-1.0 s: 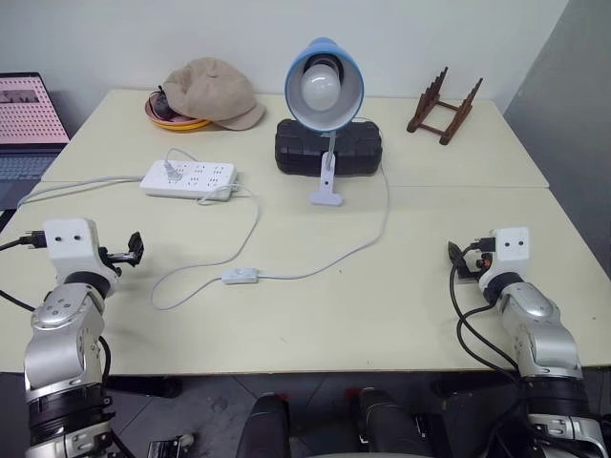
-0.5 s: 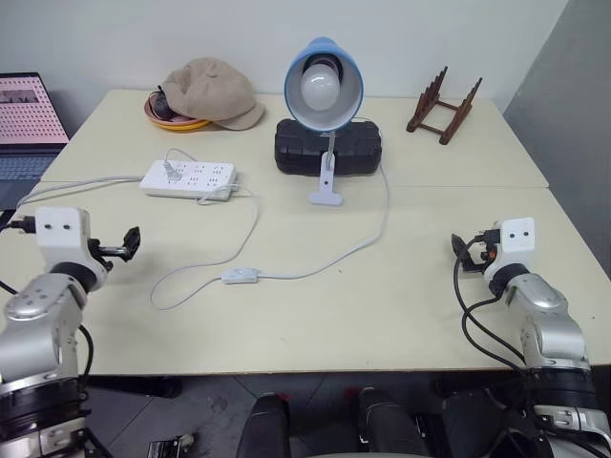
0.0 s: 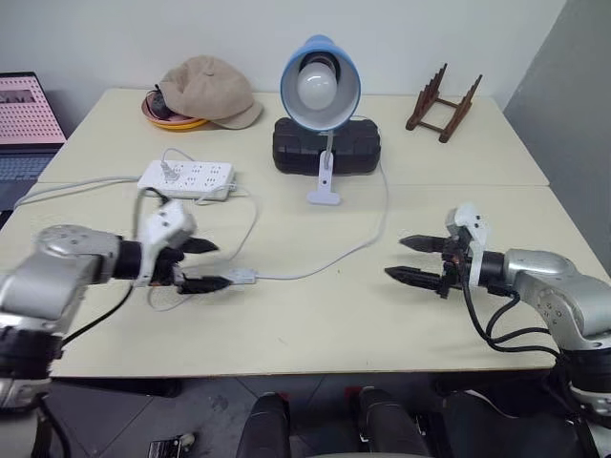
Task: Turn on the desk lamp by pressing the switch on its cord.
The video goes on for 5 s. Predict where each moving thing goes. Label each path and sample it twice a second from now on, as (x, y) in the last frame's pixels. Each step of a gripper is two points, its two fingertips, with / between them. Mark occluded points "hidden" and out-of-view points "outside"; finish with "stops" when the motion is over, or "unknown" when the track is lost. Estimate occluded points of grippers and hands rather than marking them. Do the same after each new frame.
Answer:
white inline cord switch: (239, 276) (237, 276) (234, 279) (326, 228) (356, 224) (361, 225) (361, 227) stops
left gripper: (233, 281)/(219, 247) (235, 297)/(237, 259) (229, 288)/(229, 270) (322, 242)/(315, 225) (351, 241)/(344, 225) (356, 244)/(349, 227) stops
right gripper: (385, 270)/(399, 241) (366, 306)/(375, 273) (368, 300)/(381, 268) (356, 274)/(373, 259) (344, 238)/(355, 237) (343, 228)/(350, 231) (344, 230)/(351, 232) (345, 232)/(352, 234) (345, 231)/(352, 234) (348, 229)/(355, 232) (349, 234)/(357, 235)

